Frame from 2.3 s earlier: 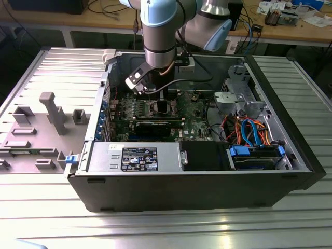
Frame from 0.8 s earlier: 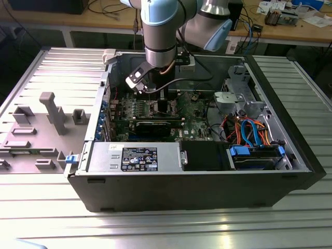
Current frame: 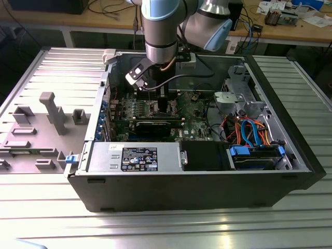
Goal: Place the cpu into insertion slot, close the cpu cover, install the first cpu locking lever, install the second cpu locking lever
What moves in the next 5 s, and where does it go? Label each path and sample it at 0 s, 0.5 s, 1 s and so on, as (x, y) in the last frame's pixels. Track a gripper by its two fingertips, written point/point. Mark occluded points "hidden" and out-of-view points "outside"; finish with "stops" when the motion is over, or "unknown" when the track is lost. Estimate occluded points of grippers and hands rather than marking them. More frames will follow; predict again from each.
gripper: (163, 111)/(162, 100) (162, 109)/(162, 101) (162, 106)/(162, 103) (162, 105)/(162, 105) (162, 105)/(162, 105) (162, 105)/(162, 105) (162, 103)/(162, 103) (162, 101)/(162, 101) (163, 98)/(163, 98) (163, 95)/(163, 95) (163, 92)/(163, 92)

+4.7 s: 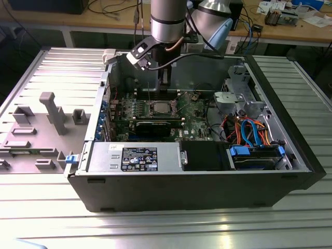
gripper: (163, 94)/(163, 94) (163, 92)/(163, 92) (163, 92)/(163, 92) (163, 92)/(163, 92) (165, 92)/(165, 92) (167, 92)/(167, 92) (167, 92)/(167, 92) (167, 92)/(167, 92) (169, 92)/(169, 92) stops

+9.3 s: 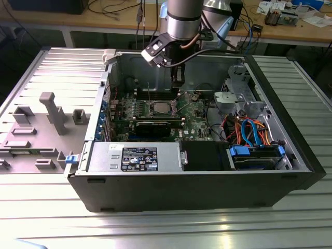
gripper: (174, 92)/(174, 92) (175, 92)/(175, 92) (176, 92)/(176, 92) (176, 92)/(176, 92) (177, 92)/(177, 92) (177, 92)/(177, 92) (178, 92)/(178, 92) (181, 92)/(181, 92) stops

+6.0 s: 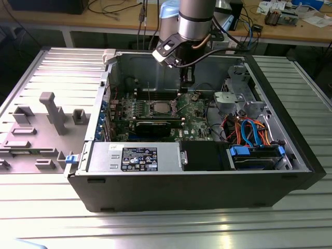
gripper: (183, 92)/(183, 92) (184, 92)/(184, 92) (186, 92)/(186, 92) (189, 93)/(189, 93) (192, 94)/(192, 94) (194, 95)/(194, 95) (194, 97)/(194, 96) (192, 98)/(192, 97) stops

